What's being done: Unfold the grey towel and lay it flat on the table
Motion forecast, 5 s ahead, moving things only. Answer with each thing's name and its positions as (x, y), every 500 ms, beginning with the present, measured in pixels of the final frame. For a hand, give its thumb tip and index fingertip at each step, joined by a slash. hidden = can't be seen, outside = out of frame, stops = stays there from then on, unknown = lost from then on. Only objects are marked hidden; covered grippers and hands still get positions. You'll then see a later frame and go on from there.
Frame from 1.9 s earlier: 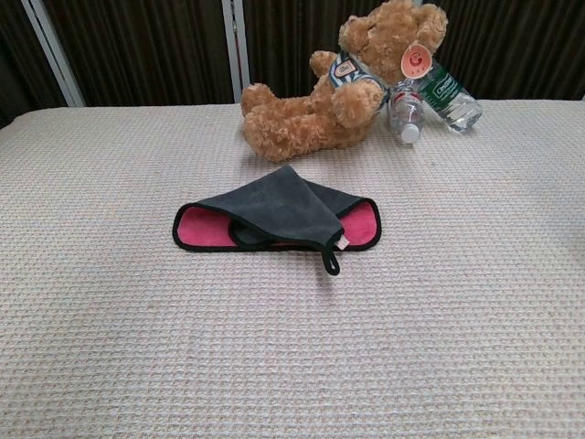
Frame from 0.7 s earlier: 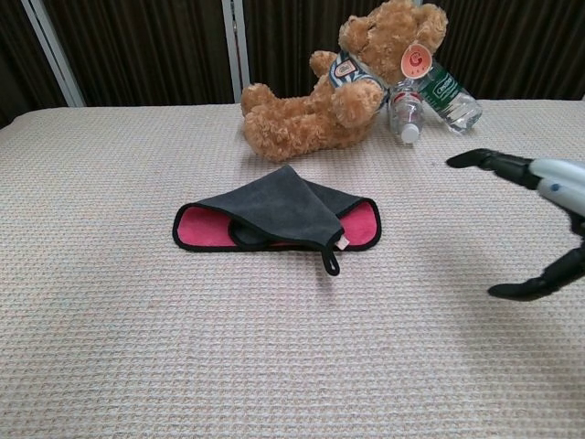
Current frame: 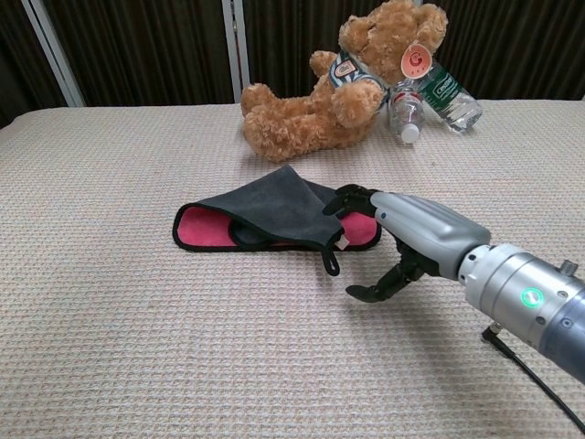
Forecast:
grey and pink towel: (279, 215) (279, 214) (279, 214) (280, 213) (283, 211) (302, 178) (303, 177) (305, 177) (309, 175) (311, 166) (323, 139)
left robot hand: outside outside outside outside outside outside (183, 242)/(175, 134) (238, 262)/(228, 167) (214, 240)/(209, 204) (198, 179)/(194, 168) (210, 72)/(205, 61)
right robot hand: (347, 290)/(324, 212) (322, 270)/(313, 228) (318, 247)/(312, 233) (325, 238)/(320, 230) (342, 181)/(335, 170) (356, 44)/(350, 32) (351, 36)/(347, 25) (358, 41)/(354, 30) (366, 39)/(362, 27) (389, 42)/(385, 31) (425, 22)/(421, 14)

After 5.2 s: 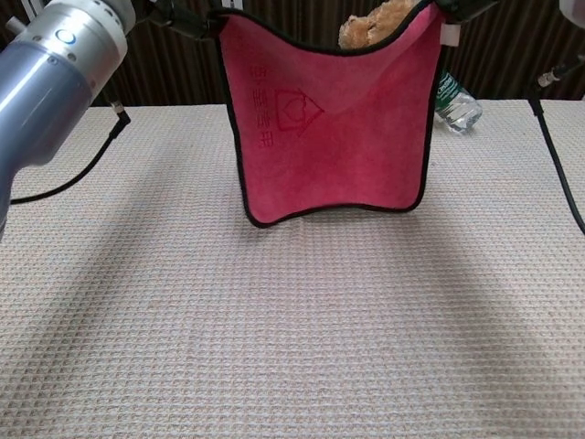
grey and pink towel: (331, 124) (332, 86) (355, 125) (342, 183) (342, 211) (363, 251) (367, 270) stops
brown teddy bear: (345, 89) (345, 89) (355, 90) (390, 112) stops
left robot hand: (222, 24)/(217, 13) outside (239, 78)/(234, 66) (181, 147)/(174, 136) (163, 186)/(154, 176) (147, 254)/(154, 212) (119, 327)/(160, 235) (148, 322)/(177, 261) (252, 336)/(270, 288) (313, 352)/(321, 315) (318, 352)/(323, 329)
right robot hand: (441, 5)/(436, 0) outside (481, 45)/(479, 33) (516, 138)/(511, 128) (539, 181)/(533, 171) (552, 250)/(522, 209) (573, 315)/(530, 198) (583, 293)/(552, 179) (583, 274)/(565, 159) (583, 266)/(576, 150) (583, 266)/(578, 151)

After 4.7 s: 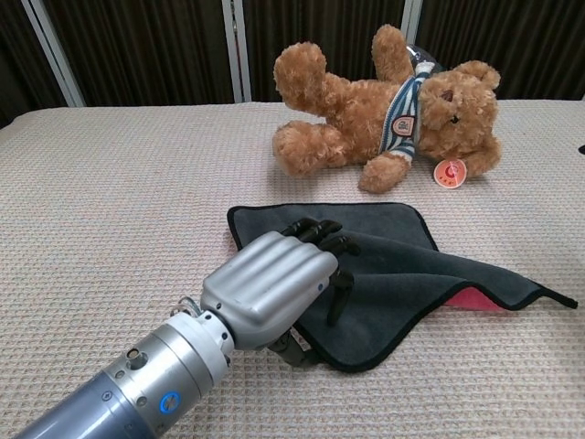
grey and pink towel: (367, 273) (366, 274) (348, 301) (338, 316) stops
left robot hand: (326, 356)/(331, 324) (312, 349)/(317, 333) (218, 368)/(229, 348) (205, 406)/(217, 387) (176, 367)/(232, 257) (164, 298)/(200, 233) (183, 258)/(204, 220) (212, 239)/(233, 216) (205, 248)/(235, 218) (205, 228)/(238, 201) (215, 236)/(249, 227)

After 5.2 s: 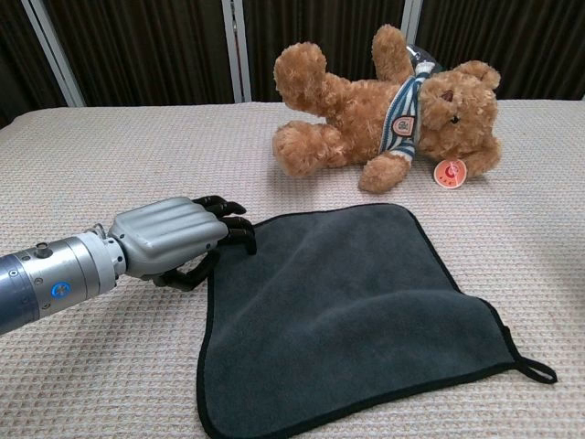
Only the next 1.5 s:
grey and pink towel: (338, 317) (334, 316) (326, 314) (326, 314)
left robot hand: (218, 255)/(251, 252) (195, 251)/(232, 250) (180, 247)/(218, 240) (181, 262)/(226, 219)

